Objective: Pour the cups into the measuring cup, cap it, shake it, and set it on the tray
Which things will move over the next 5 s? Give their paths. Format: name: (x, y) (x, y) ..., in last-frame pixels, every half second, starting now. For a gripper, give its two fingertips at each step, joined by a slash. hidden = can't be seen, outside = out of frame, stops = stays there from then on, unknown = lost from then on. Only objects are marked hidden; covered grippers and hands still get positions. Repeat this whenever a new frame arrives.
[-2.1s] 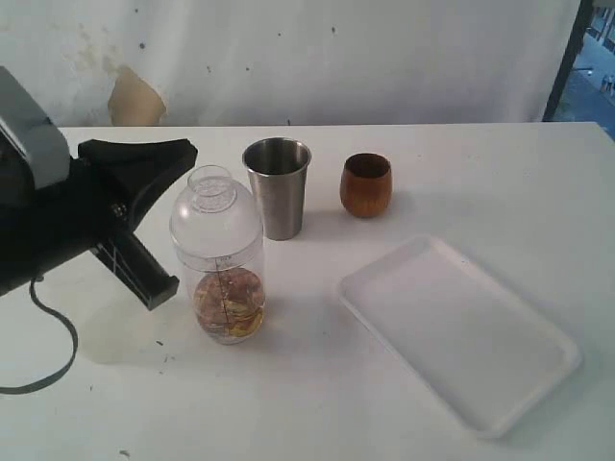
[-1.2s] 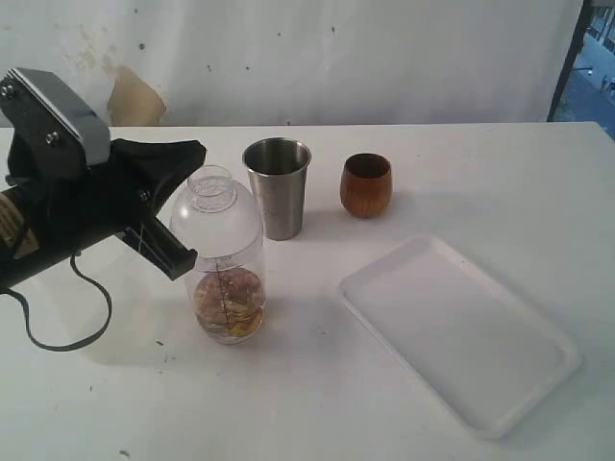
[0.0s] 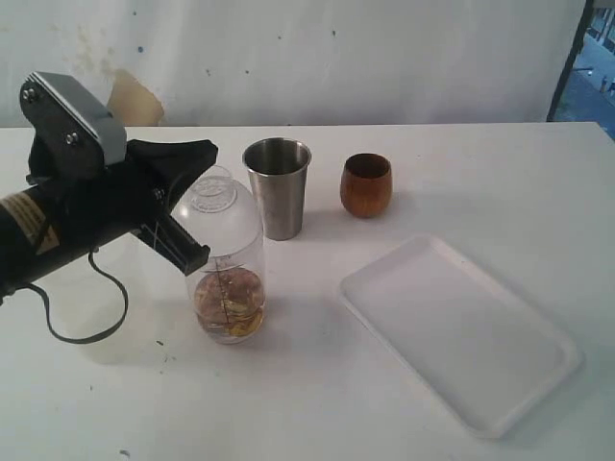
left gripper: (213, 150)/(202, 258) (214, 146)/(205, 251) (182, 132)/(175, 241) (131, 120)/(129, 234) (46, 118)/(51, 241) outside outside outside outside outside outside

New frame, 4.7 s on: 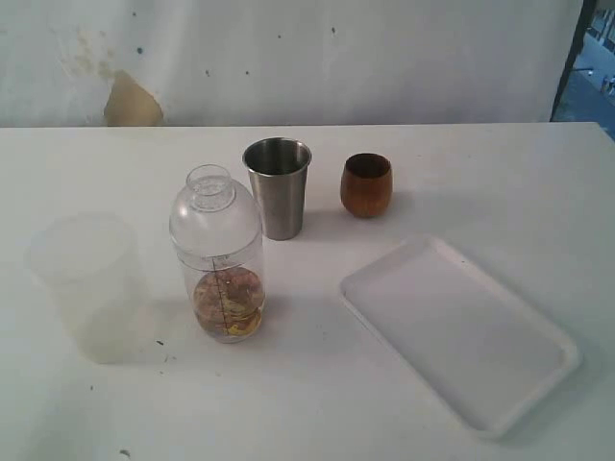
right gripper: outside outside outside outside (250, 128)/(302, 126) (142, 176)/(203, 164) (135, 168)/(199, 158) (138, 182)/(202, 172) (146, 195)/(210, 186) (151, 205)/(214, 194) (145, 201)/(207, 190)

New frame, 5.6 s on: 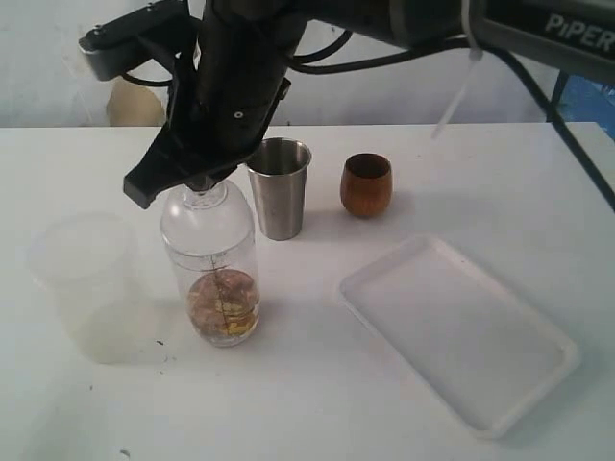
clear plastic shaker with strainer lid: (211, 255) (209, 252) (216, 258) (220, 259) (193, 264) (192, 259) stops
right gripper: (137, 196)/(199, 185) (131, 190)/(193, 180) (144, 206)/(206, 191) (154, 210)/(213, 193) (154, 191)/(197, 190) (137, 108)/(197, 104) (192, 173)/(245, 170) (218, 284)/(264, 274) (211, 316)/(252, 293) (179, 300)/(240, 279) (161, 298)/(229, 268)

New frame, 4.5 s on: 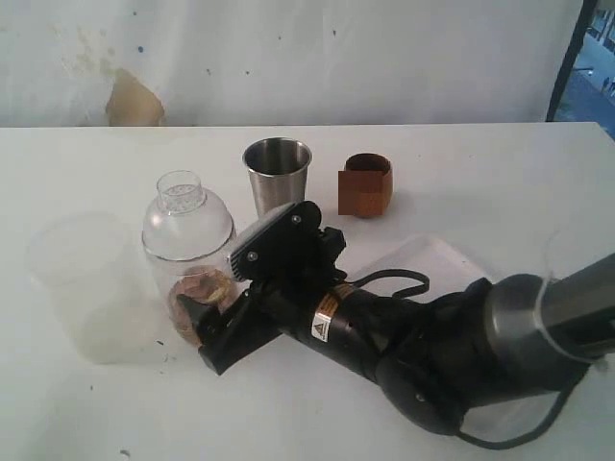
clear plastic shaker with strainer lid: (192, 259) (190, 258) (190, 256) (190, 230) (193, 156) (190, 145) (187, 151) (168, 124) (149, 143) (152, 150) (154, 153)
right gripper: (179, 300)/(240, 279) (161, 298)/(229, 268) (148, 283)/(221, 258) (137, 246)/(217, 227) (131, 170)/(216, 154) (129, 162)/(214, 143) (127, 170)/(212, 148) (119, 153)/(195, 118) (130, 186)/(178, 99) (145, 188)/(167, 101) (150, 187)/(153, 106)

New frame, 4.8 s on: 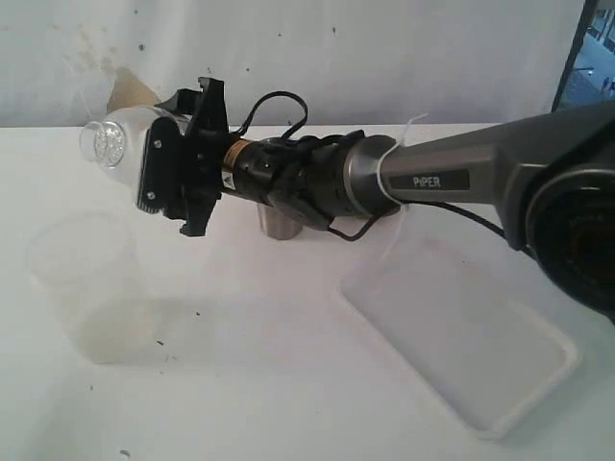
clear plastic shaker with strainer lid: (157, 153) (149, 154) (128, 161) (123, 158) (118, 156) (116, 154) (117, 145) (121, 141) (123, 140) (124, 139) (117, 122)
right gripper: (154, 187)/(161, 104) (144, 187)/(141, 109) (144, 192)/(101, 123) (144, 186)/(87, 122) (143, 180)/(74, 122) (141, 178)/(69, 122) (142, 169)/(73, 110) (145, 164)/(77, 108) (148, 162)/(77, 111) (150, 159)/(75, 114) (145, 139)/(67, 96)

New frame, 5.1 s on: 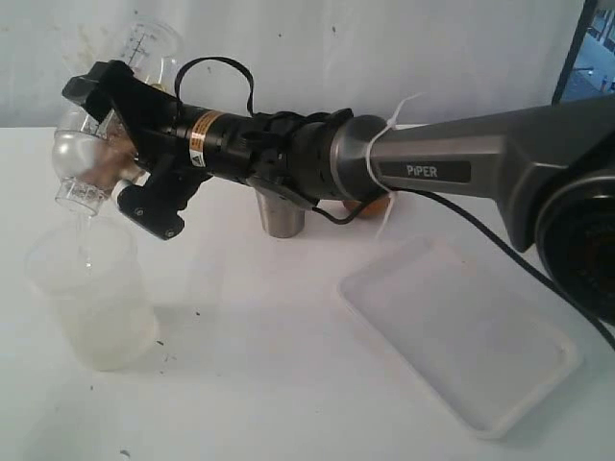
clear plastic shaker with strainer lid: (115, 118) (116, 115) (111, 110) (106, 109) (101, 109) (101, 110) (104, 116) stops
right gripper: (144, 134)/(65, 91) (146, 131)/(63, 94) (143, 124)/(58, 92) (139, 122)/(51, 94) (135, 120)/(44, 98) (135, 120)/(42, 102) (140, 122)/(46, 111) stops

